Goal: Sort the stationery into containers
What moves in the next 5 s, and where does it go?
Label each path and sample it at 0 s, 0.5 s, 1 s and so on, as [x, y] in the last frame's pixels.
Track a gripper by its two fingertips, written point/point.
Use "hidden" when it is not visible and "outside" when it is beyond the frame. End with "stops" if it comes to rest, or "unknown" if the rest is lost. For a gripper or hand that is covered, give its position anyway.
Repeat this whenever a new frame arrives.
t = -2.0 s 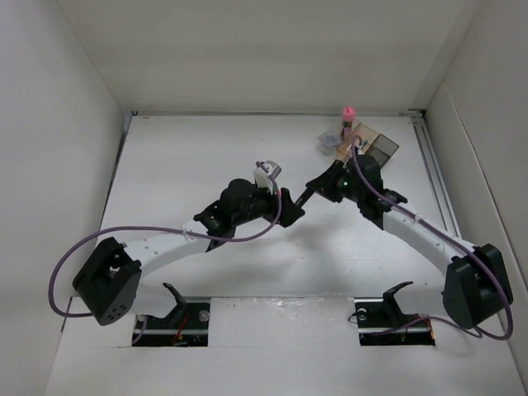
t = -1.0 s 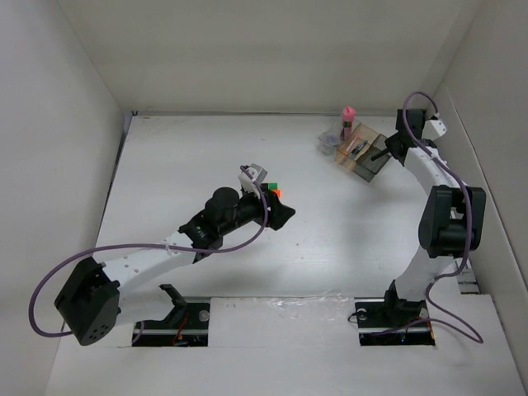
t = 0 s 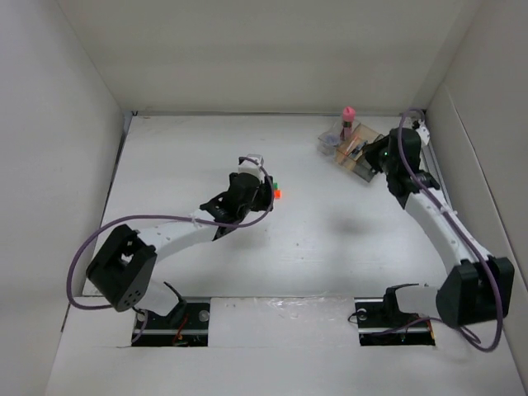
black highlighter with orange cap: [268, 194] [268, 194] hidden hidden hidden [283, 205] [293, 205] [297, 205] [329, 170] [368, 158] [374, 163]
robot's left gripper: [251, 192]/[271, 195] [259, 188]/[271, 192] [261, 189]/[276, 196] [264, 189]/[276, 195] [269, 200]/[280, 205] [275, 209]/[281, 212] [291, 206]/[296, 209] [297, 205]/[302, 208] [290, 196]/[305, 206] [285, 197]/[301, 205] [267, 193]/[289, 197]
robot's right gripper: [364, 147]/[364, 147] [340, 170]/[346, 176] [338, 172]/[345, 179] [337, 172]/[344, 179] [336, 173]/[343, 180] [333, 174]/[342, 182] [303, 188]/[318, 198] [299, 193]/[301, 195] [350, 144]/[353, 147] [388, 144]/[391, 147] [383, 140]/[395, 155]

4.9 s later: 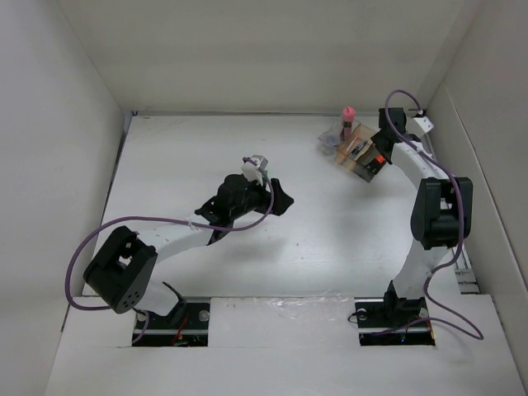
black highlighter with green cap: [262, 181] [262, 181] [262, 183] [262, 185] [263, 185] [273, 187] [285, 196] hidden [337, 145] [361, 142] [380, 146]
robot's left gripper: [273, 194]/[293, 199] [248, 181]/[272, 181] [248, 183]/[272, 182] [252, 185]/[271, 185] [258, 188]/[264, 188] [278, 179]/[285, 180] [285, 193]/[291, 194] [288, 193]/[294, 195] [274, 192]/[296, 199] [269, 197]/[292, 207] [269, 197]/[292, 207]
robot's right gripper: [384, 142]/[393, 155] [362, 153]/[362, 153] [332, 163]/[342, 171] [336, 170]/[352, 183] [336, 173]/[354, 186] [308, 177]/[327, 189] [287, 179]/[304, 189] [285, 183]/[287, 185] [306, 154]/[309, 156] [387, 121]/[389, 124] [394, 137]/[396, 140]

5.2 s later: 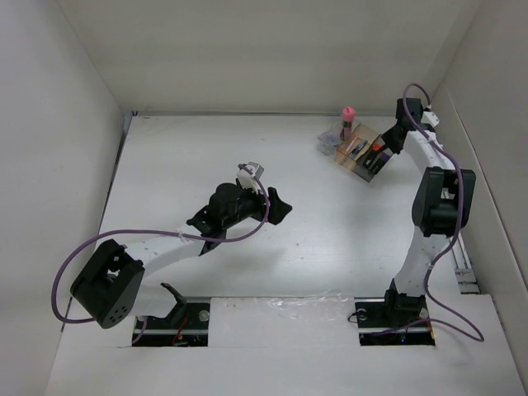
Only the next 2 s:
black highlighter with green cap: [380, 151] [370, 163] stops
robot's left gripper: [269, 197]/[292, 207] [268, 197]/[292, 207] [265, 192]/[286, 201] [244, 201]/[265, 207] [234, 203]/[258, 207]
robot's right gripper: [388, 142]/[391, 146] [381, 117]/[397, 139] [351, 157]/[367, 174] [340, 205]/[340, 205] [335, 201]/[351, 215]

